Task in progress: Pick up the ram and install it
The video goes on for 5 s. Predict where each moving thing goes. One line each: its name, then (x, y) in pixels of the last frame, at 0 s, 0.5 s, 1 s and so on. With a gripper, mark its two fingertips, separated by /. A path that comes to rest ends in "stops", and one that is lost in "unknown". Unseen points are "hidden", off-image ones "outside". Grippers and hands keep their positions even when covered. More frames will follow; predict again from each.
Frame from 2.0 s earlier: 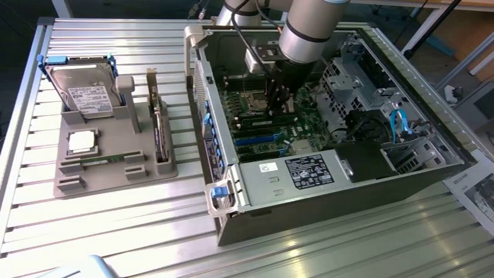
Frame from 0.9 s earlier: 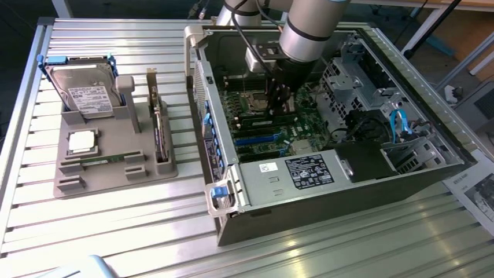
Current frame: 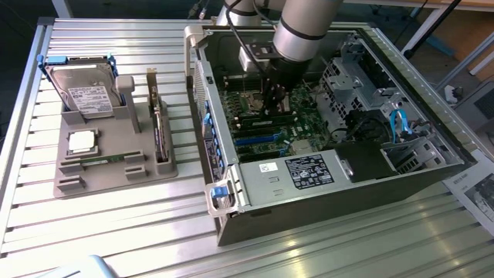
gripper: (257, 151)/(257, 151) (248, 151)/(248, 151) (240, 151)/(240, 151) stops

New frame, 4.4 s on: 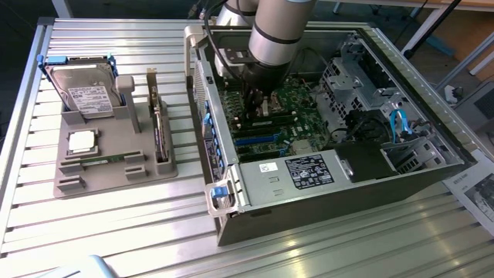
gripper: (239, 154)/(239, 154) (239, 154)/(239, 154) (239, 154)/(239, 154) (239, 153)/(239, 153) (238, 151)/(238, 151) (239, 146)/(239, 146) (239, 142)/(239, 142) (239, 140)/(239, 140) stops

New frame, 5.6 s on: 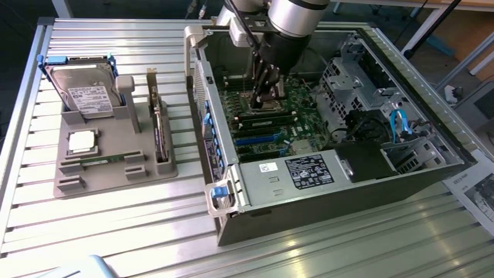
gripper: (244, 137)/(244, 137) (245, 137)/(245, 137) (246, 137)/(246, 137) (247, 138)/(247, 138) (248, 138)/(248, 138) (248, 138)/(248, 138) (254, 138)/(254, 138) (262, 138)/(262, 138) (269, 139)/(269, 139) (272, 139)/(272, 139) (273, 137)/(273, 137)

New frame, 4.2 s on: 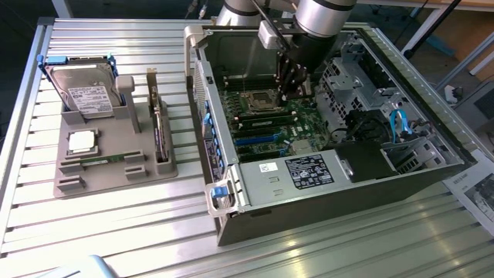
gripper: (272, 139)/(272, 139) (272, 139)/(272, 139) (273, 135)/(273, 135) (275, 129)/(275, 129) (276, 125)/(276, 125) (276, 121)/(276, 121) stops

